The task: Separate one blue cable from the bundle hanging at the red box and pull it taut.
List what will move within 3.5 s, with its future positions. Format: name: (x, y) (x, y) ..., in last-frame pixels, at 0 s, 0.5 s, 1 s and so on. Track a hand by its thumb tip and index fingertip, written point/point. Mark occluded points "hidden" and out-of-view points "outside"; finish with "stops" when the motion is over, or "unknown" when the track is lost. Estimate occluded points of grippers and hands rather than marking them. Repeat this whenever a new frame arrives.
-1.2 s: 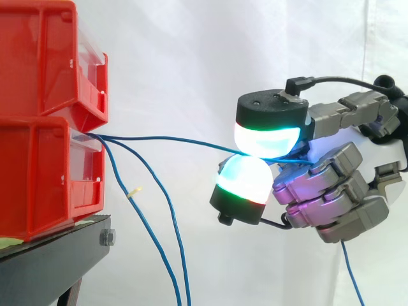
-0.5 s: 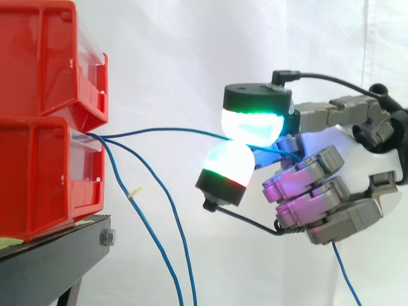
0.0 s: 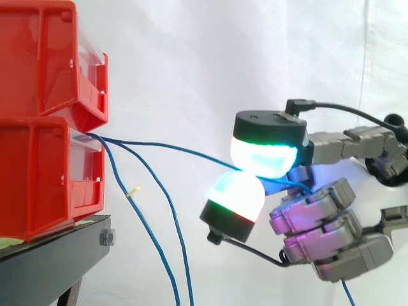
blue cable: (244, 171) (244, 162) stops
robot hand: (249, 165)/(245, 178) (242, 154)/(238, 168) (243, 155)/(239, 169) stops

